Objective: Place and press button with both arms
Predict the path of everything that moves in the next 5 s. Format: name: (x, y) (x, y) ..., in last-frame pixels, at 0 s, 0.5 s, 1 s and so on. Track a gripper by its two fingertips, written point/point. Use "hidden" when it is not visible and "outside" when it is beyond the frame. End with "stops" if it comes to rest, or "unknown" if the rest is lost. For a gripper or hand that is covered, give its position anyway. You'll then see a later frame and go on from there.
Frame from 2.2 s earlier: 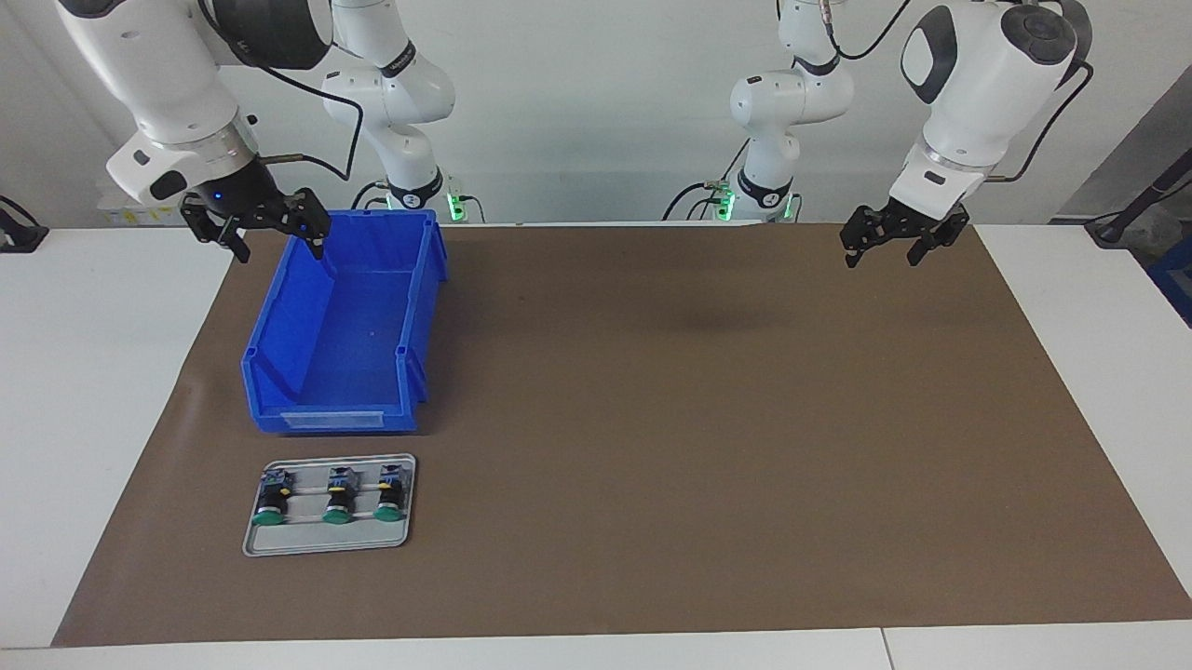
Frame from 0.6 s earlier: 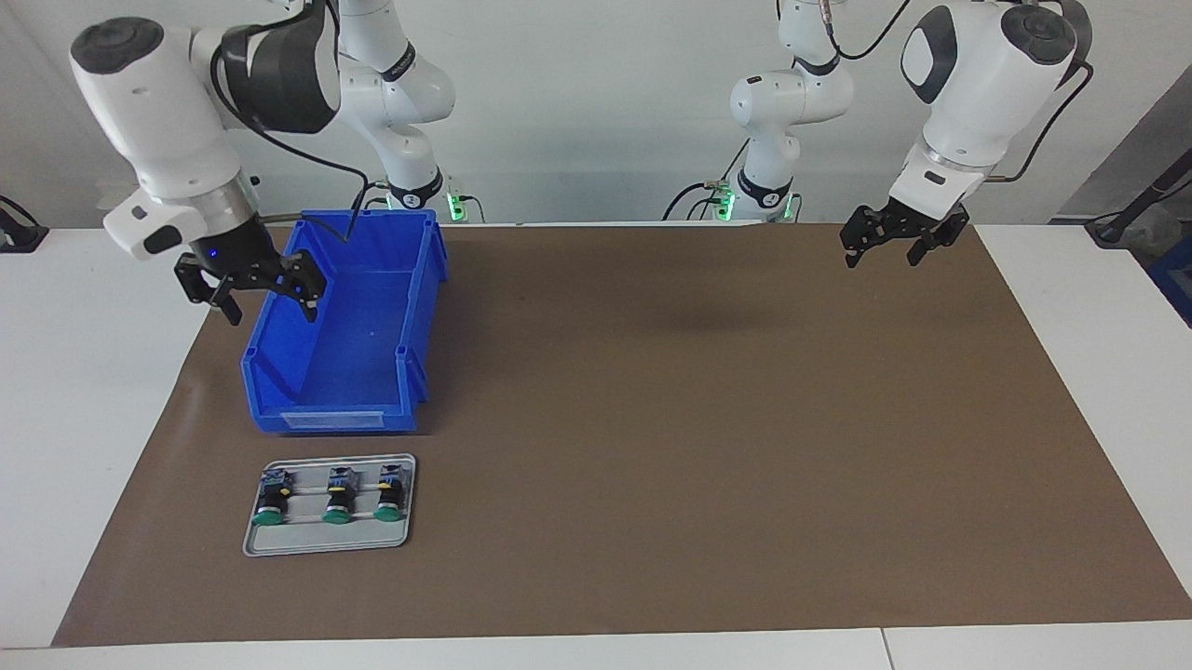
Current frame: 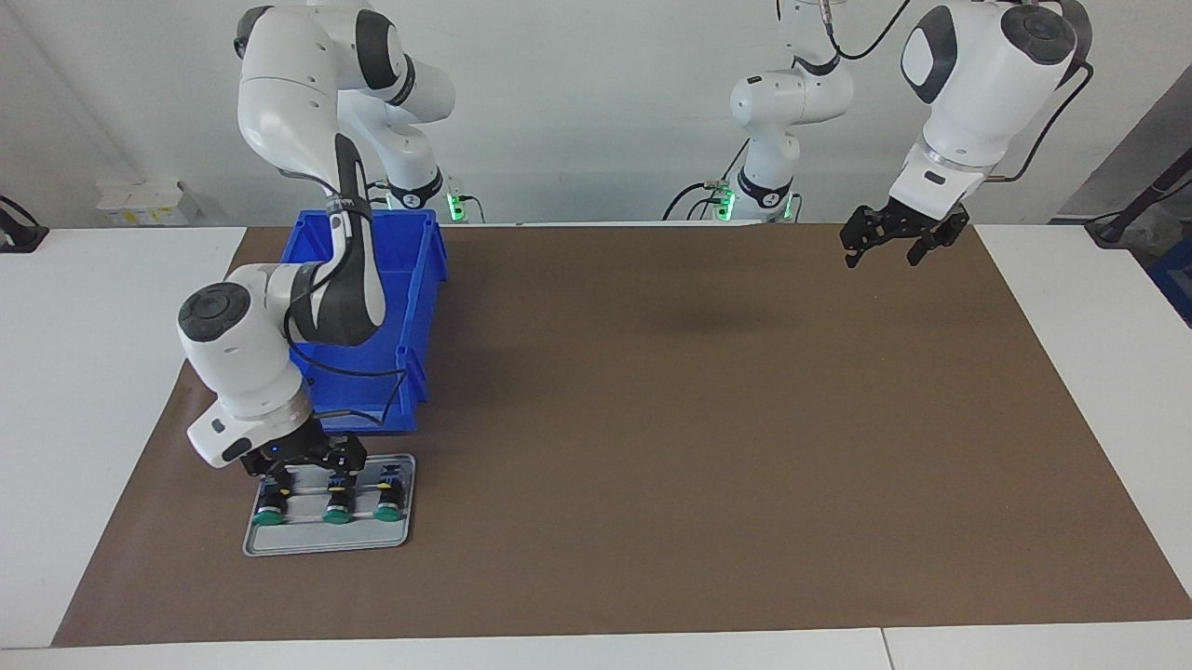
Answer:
green push button: (341, 495) (340, 495) (332, 499) (380, 478) (430, 457) (486, 434) (571, 408) (665, 391) (689, 376) stops
robot's right gripper: (288, 484)/(349, 481) (303, 491)/(352, 487) (318, 495)/(338, 492) (303, 494)/(324, 495) (374, 449)/(390, 459) (503, 413)/(514, 426) (596, 380)/(603, 395) (667, 382)/(671, 396) (692, 366)/(695, 379) stops

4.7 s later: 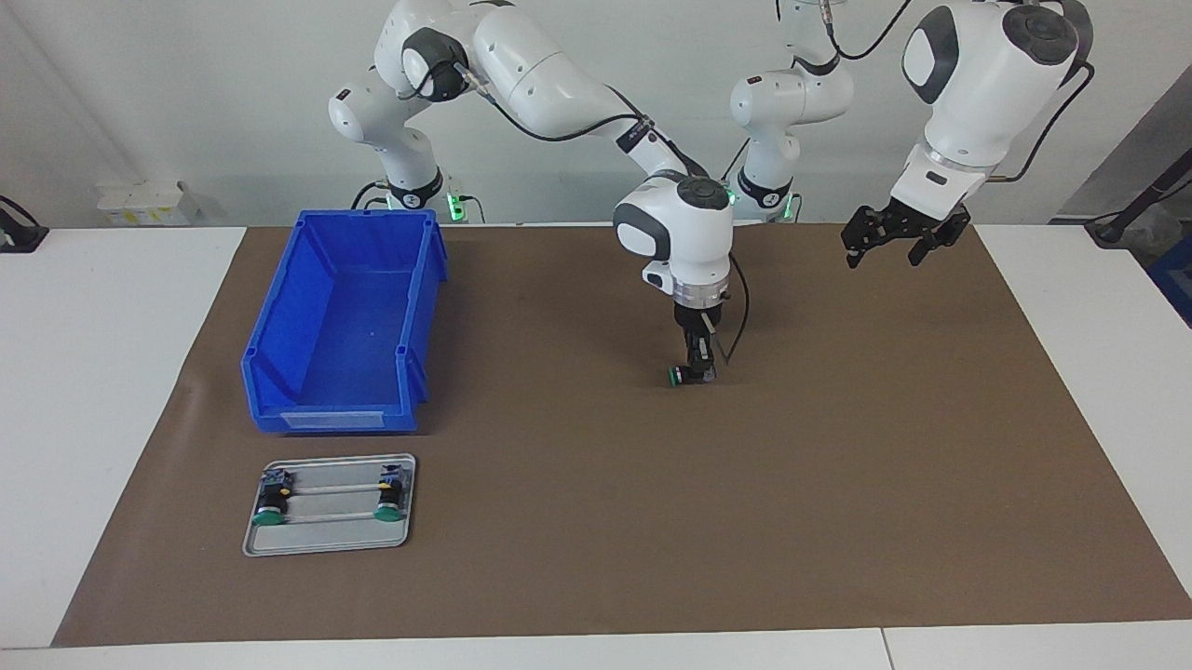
robot's left gripper: (856, 262)/(914, 259) (827, 261)/(885, 263) (819, 273)/(880, 282) (758, 287)/(807, 316) (713, 314)/(746, 352) (693, 338)/(715, 377) (682, 367)/(696, 405) (685, 363)/(697, 401) (683, 355)/(696, 397) (668, 348)/(684, 390) (670, 351)/(688, 391)
robot's right gripper: (694, 365)/(697, 377) (684, 356)/(697, 382) (588, 340)/(617, 374) (409, 343)/(460, 369) (262, 302)/(325, 316) (196, 245)/(265, 254) (222, 243)/(288, 252) (227, 241)/(294, 250) (246, 243)/(312, 249) stops

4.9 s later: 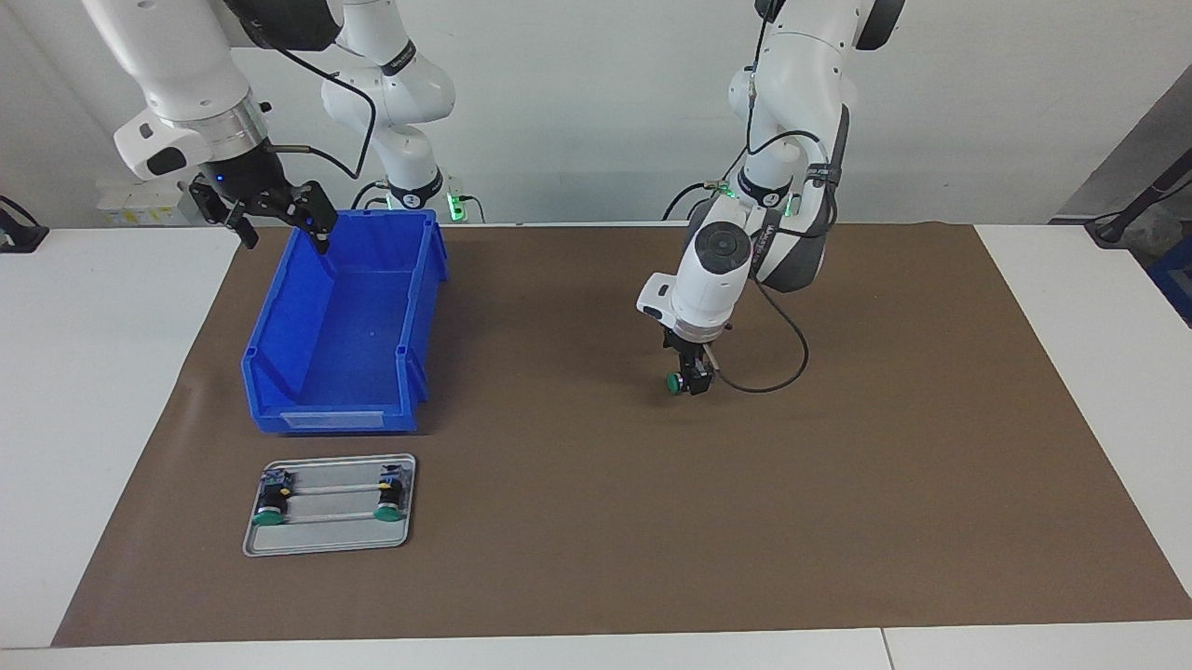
green push button: (691, 378) (691, 378) (691, 378) (691, 378) (689, 376) (687, 376) (700, 386) (729, 396) (745, 393) (740, 387) (730, 395)
robot's left gripper: (669, 349)/(688, 390) (671, 360)/(690, 399) (669, 359)/(689, 397) (669, 359)/(687, 396) (671, 367)/(684, 392) (673, 376)/(681, 391) (697, 393)/(704, 407) (705, 399)/(713, 414) (732, 392)/(740, 409) (729, 382)/(737, 398) (721, 394)/(730, 410)

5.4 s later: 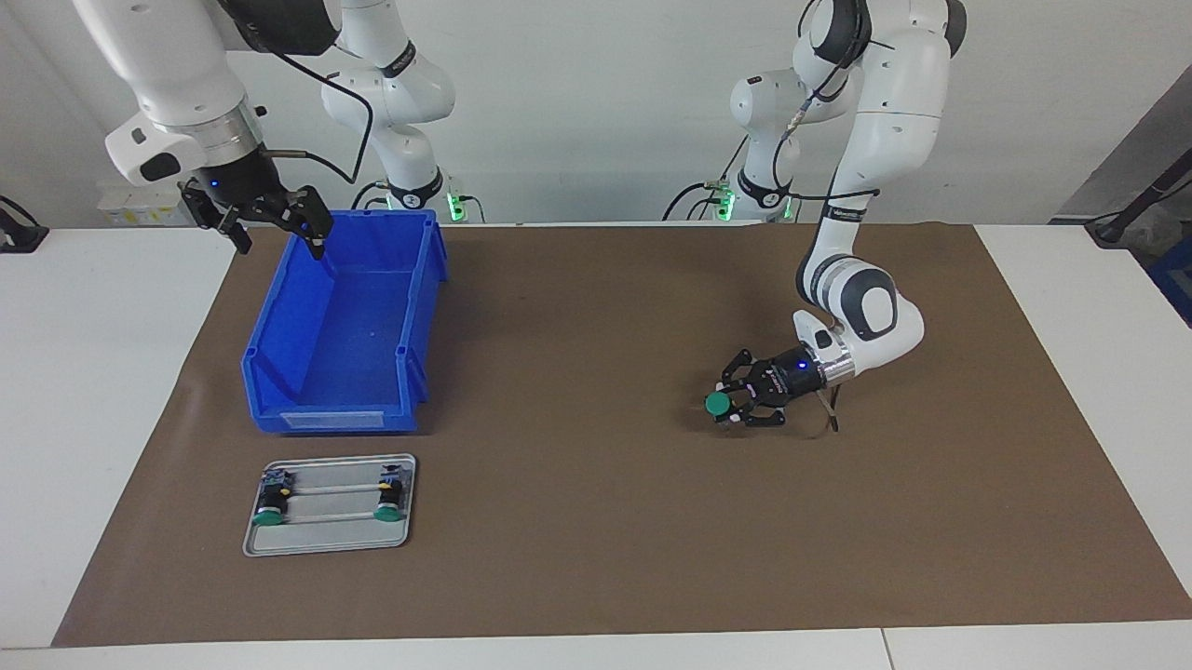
green push button: (721, 408) (705, 411) (679, 423) (683, 424) (688, 424) (696, 424) stops
robot's left gripper: (711, 405)/(720, 423) (695, 407)/(704, 424) (667, 418)/(676, 435) (674, 421)/(683, 438) (682, 420)/(692, 437) (688, 419)/(697, 436) (691, 421)/(701, 439) (695, 418)/(711, 446) (734, 418)/(750, 446) (846, 401)/(865, 434) (806, 369)/(837, 398)

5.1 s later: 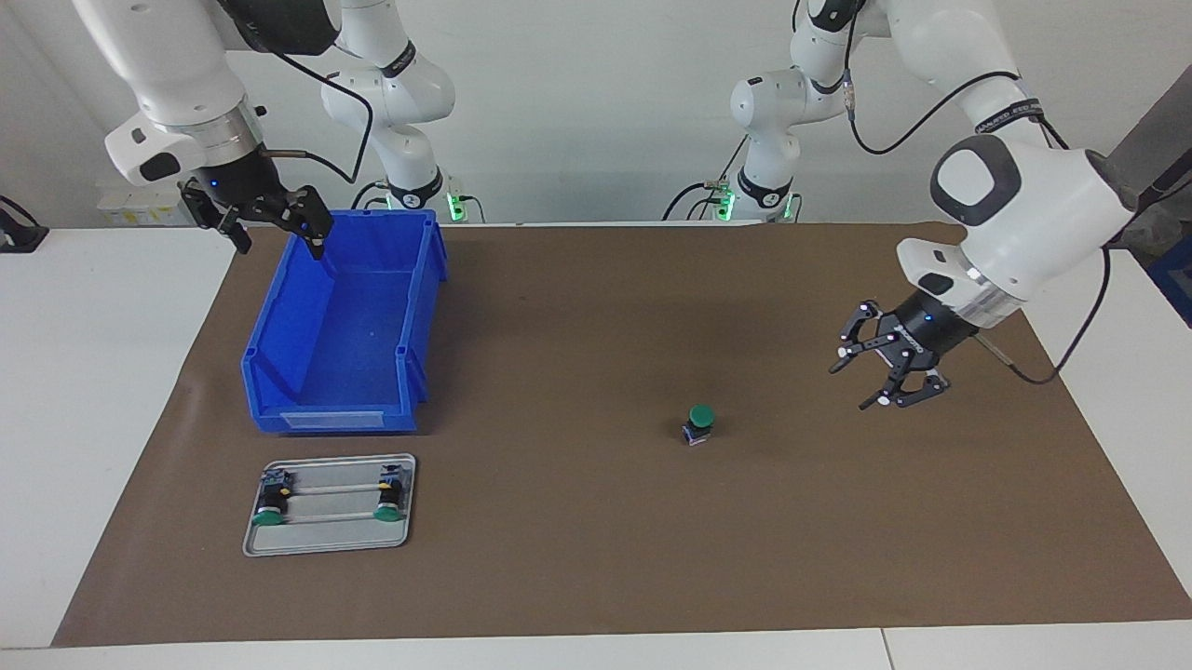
robot's left gripper: (793, 368)/(824, 397) (715, 364)/(750, 373) (695, 365)/(725, 368) (698, 378)/(722, 378) (701, 404)/(706, 404) (718, 411)/(719, 411) (720, 423)/(720, 423) (716, 432)/(717, 432) (713, 432)/(714, 432) (714, 435)/(714, 435) (736, 430)/(737, 429)

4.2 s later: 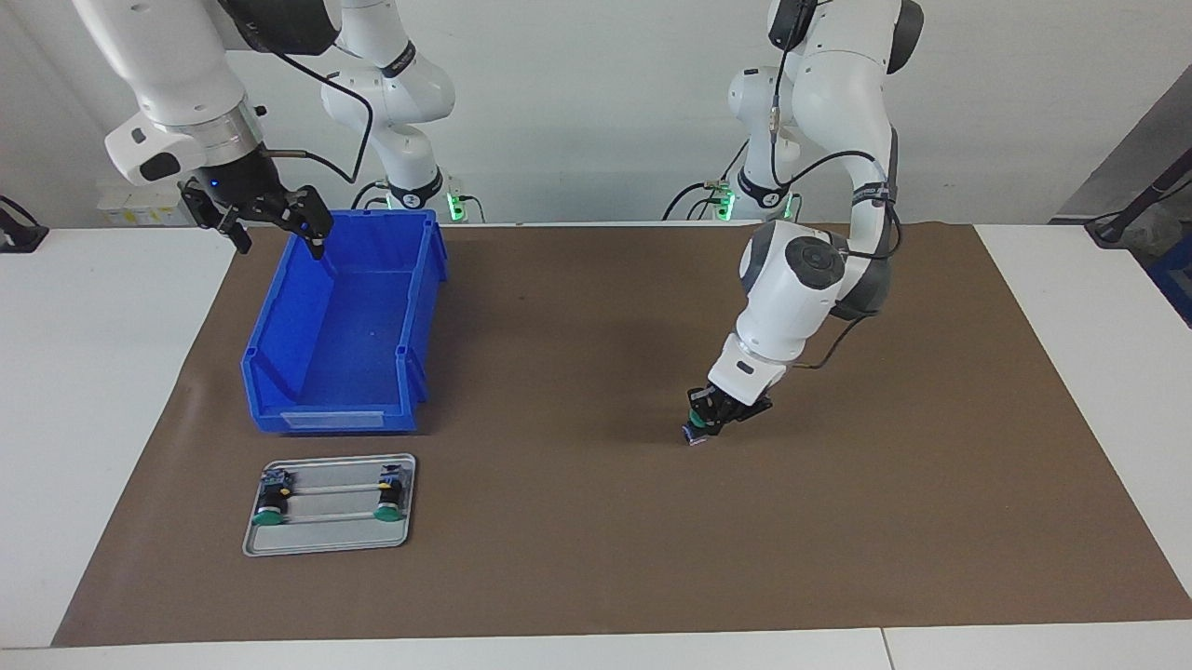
robot's left gripper: (713, 433)/(713, 433) (716, 436)/(717, 436) (738, 428)/(738, 428) (716, 426)/(717, 426) (712, 427)/(712, 427) (711, 430)/(712, 430) (711, 428)/(713, 428) (710, 416)/(717, 416) (749, 377)/(776, 374) (833, 336)/(878, 334) (881, 264)/(932, 261)
robot's right gripper: (249, 248)/(317, 254) (249, 248)/(317, 254) (249, 248)/(317, 254) (249, 248)/(317, 254) (249, 248)/(317, 254) (249, 248)/(317, 254) (249, 248)/(317, 254) (249, 248)/(317, 254) (249, 248)/(317, 254) (248, 248)/(316, 254) (311, 274)/(379, 276)

